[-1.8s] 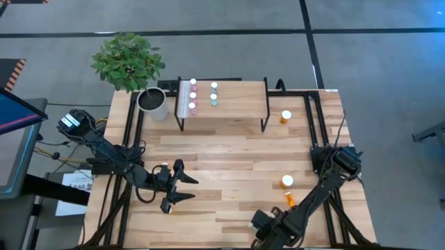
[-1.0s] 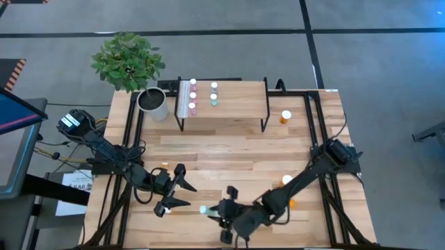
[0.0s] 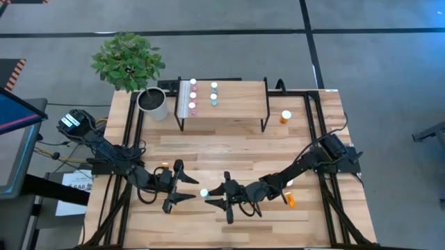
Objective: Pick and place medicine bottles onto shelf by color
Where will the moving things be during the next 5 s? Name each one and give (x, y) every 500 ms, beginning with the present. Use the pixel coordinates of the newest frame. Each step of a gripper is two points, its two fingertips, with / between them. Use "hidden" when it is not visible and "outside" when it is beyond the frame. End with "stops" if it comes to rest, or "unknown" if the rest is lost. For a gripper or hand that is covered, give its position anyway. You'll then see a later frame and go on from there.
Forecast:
green pill bottle: (206, 195) (206, 195) (205, 194) (205, 194) (205, 193) (205, 193) (205, 193) (206, 181) (210, 151) (213, 134) (216, 116)
robot's left gripper: (199, 184)/(196, 196) (200, 182)/(198, 194) (206, 179)/(204, 197) (206, 183)/(204, 196) (205, 186)/(204, 195) (205, 188)/(204, 194) (205, 188)/(204, 194) (203, 184)/(202, 189) (210, 149)/(212, 155) (210, 112)/(213, 116) (214, 107)/(217, 112)
robot's right gripper: (205, 202)/(205, 195) (204, 201)/(205, 194) (204, 200)/(204, 193) (204, 200)/(204, 193) (204, 200)/(204, 193) (204, 200)/(204, 193) (204, 203)/(204, 191) (219, 197)/(221, 183) (244, 177)/(250, 164) (248, 172)/(253, 159) (244, 171)/(248, 158)

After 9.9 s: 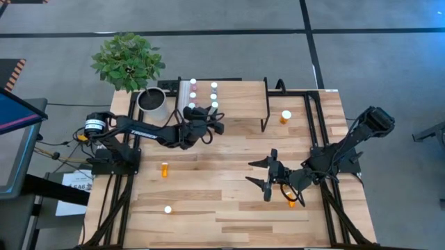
small orange pill bottle: (169, 210) (169, 210) (169, 210) (169, 210) (169, 210) (169, 210) (169, 210) (169, 210) (169, 210) (170, 209) (177, 205)
robot's left gripper: (211, 107)/(216, 109) (211, 108)/(216, 110) (208, 109)/(217, 113) (209, 126)/(217, 134) (184, 179)/(186, 192) (165, 191)/(166, 202) (160, 205)/(161, 217) (159, 210)/(161, 221) (169, 204)/(172, 216) (171, 206)/(172, 211) (180, 203)/(181, 207)
robot's right gripper: (245, 177)/(249, 163) (245, 177)/(249, 163) (246, 177)/(249, 164) (246, 179)/(249, 165) (246, 179)/(249, 165) (246, 179)/(248, 166) (245, 182)/(247, 168) (236, 189)/(238, 174) (235, 187)/(236, 173) (235, 187)/(236, 173) (231, 195)/(231, 179)

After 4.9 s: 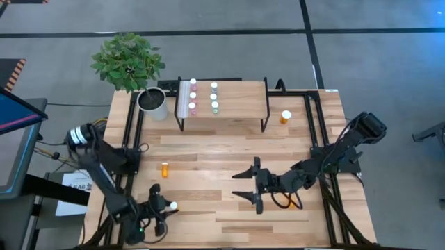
small orange pill bottle: (175, 206) (194, 196) (206, 187) (208, 186) (206, 192) (205, 193) (204, 193) (204, 192) (204, 192) (207, 170) (224, 122)
robot's left gripper: (177, 205)/(178, 210) (202, 193)/(202, 199) (208, 187)/(208, 192) (211, 185)/(211, 190) (209, 192)/(209, 197) (208, 195)/(207, 200) (208, 194)/(207, 200) (208, 194)/(207, 199) (208, 190)/(208, 198) (195, 174)/(197, 186) (196, 171)/(196, 182)
robot's right gripper: (232, 193)/(233, 177) (216, 199)/(216, 183) (208, 193)/(209, 178) (209, 193)/(210, 178) (207, 200)/(207, 185) (202, 201)/(203, 186) (201, 199)/(202, 186) (201, 197)/(202, 190) (202, 198)/(202, 190) (203, 175)/(204, 168) (222, 122)/(225, 116)

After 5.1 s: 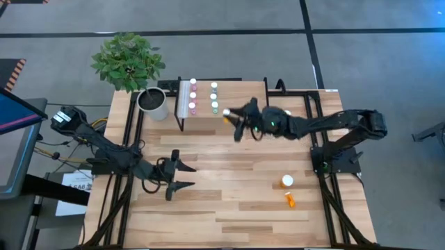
small orange pill bottle: (227, 115) (231, 90) stops
robot's left gripper: (196, 172)/(195, 183) (196, 158)/(195, 169) (197, 141)/(197, 151) (197, 143)/(197, 152) (197, 143)/(197, 152) (197, 143)/(197, 152) (197, 142)/(197, 150) (196, 147)/(198, 154) (182, 155)/(187, 161) (173, 167)/(178, 172) (165, 178)/(170, 183)
robot's right gripper: (223, 116)/(226, 111) (228, 89)/(231, 85) (230, 87)/(233, 83) (228, 86)/(232, 82) (227, 88)/(232, 83) (227, 91)/(232, 85) (233, 89)/(239, 83) (238, 111)/(242, 102) (245, 143)/(245, 131) (246, 148)/(245, 136) (247, 157)/(246, 144)

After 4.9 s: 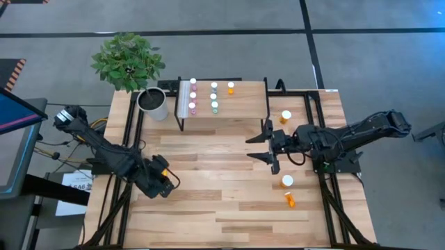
small orange pill bottle: (165, 169) hidden hidden (165, 169) (167, 169) (174, 168) (196, 167) (205, 162) (202, 158) stops
robot's left gripper: (166, 177)/(171, 181) (161, 180)/(170, 188) (155, 179)/(166, 186) (158, 169)/(169, 175) (160, 171)/(169, 176) (168, 170)/(172, 172) (197, 169)/(198, 173) (208, 164)/(208, 169) (205, 159)/(205, 163) stops
robot's right gripper: (247, 155)/(246, 142) (250, 162)/(247, 149) (249, 162)/(247, 149) (249, 161)/(247, 148) (249, 161)/(247, 148) (249, 161)/(247, 147) (244, 162)/(242, 149) (237, 155)/(236, 142) (231, 152)/(231, 139) (223, 159)/(222, 146) (221, 160)/(220, 145)

